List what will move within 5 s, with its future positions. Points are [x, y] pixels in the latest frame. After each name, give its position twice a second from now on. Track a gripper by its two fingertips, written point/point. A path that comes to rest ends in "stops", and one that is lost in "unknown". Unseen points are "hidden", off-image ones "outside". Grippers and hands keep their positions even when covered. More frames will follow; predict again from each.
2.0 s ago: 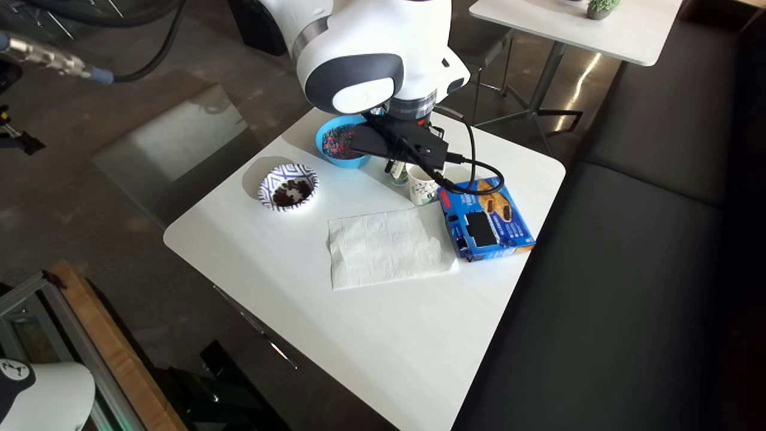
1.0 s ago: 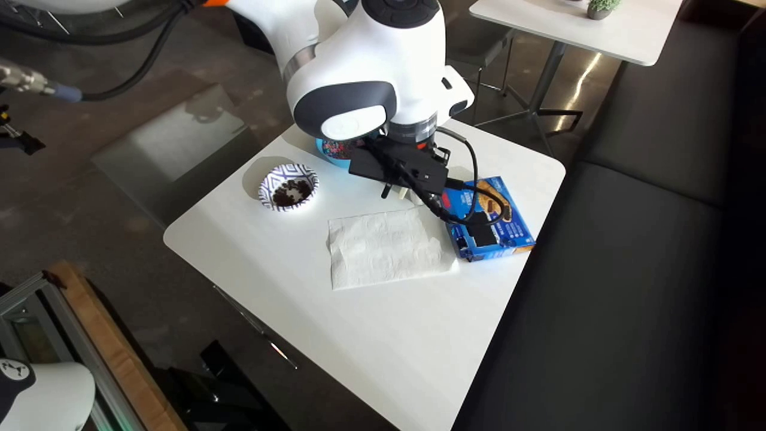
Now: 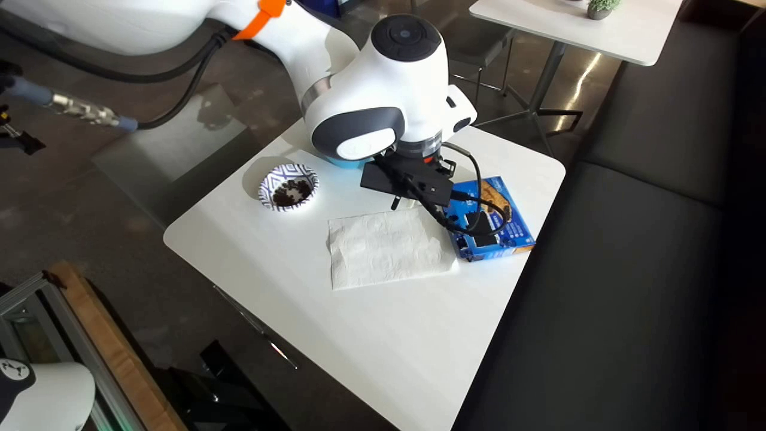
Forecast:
cream plastic spoon: [414, 193] [417, 190] [419, 188] [422, 184] [425, 180] [427, 176] [429, 169] stops
gripper: [424, 185]/[418, 183] [428, 185]/[421, 184] [429, 184]/[422, 183] [429, 176]/[422, 176] [429, 175]/[423, 175] [432, 172]/[426, 172] [436, 160]/[430, 160] [438, 155]/[431, 155] [439, 155]/[432, 155] [439, 157]/[433, 156] [439, 162]/[433, 162]

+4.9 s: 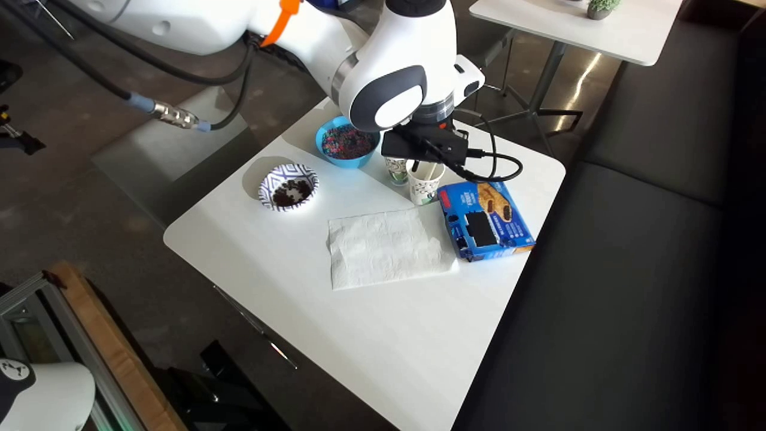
cream plastic spoon: [432, 168] [429, 172] [426, 176] [428, 177] [431, 175] [431, 173] [431, 171] [432, 167] [435, 160] [433, 157] [418, 151]
gripper: [440, 161]/[433, 160] [434, 167]/[427, 166] [429, 176]/[423, 175] [432, 180]/[425, 180] [436, 176]/[430, 177] [433, 173]/[427, 174] [439, 174]/[433, 177] [444, 164]/[438, 168] [446, 154]/[442, 159] [446, 147]/[443, 153] [424, 148]/[419, 152]

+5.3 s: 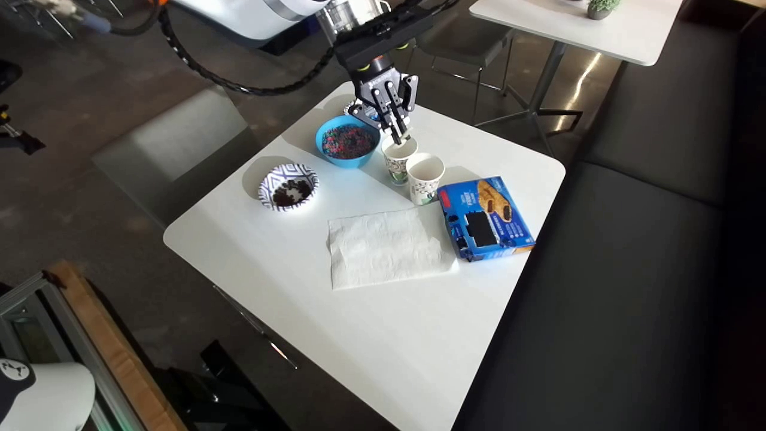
cream plastic spoon: [402, 140] [397, 167] [391, 194] hidden hidden hidden hidden hidden hidden [393, 244] [393, 244]
gripper: [408, 139]/[401, 142] [390, 160]/[384, 163] [398, 191]/[392, 193] [395, 187]/[389, 189] [388, 191]/[381, 192] [391, 213]/[384, 214] [394, 233]/[387, 234] [395, 238]/[388, 239] [401, 234]/[384, 237] [400, 217]/[361, 223] [382, 201]/[336, 206]

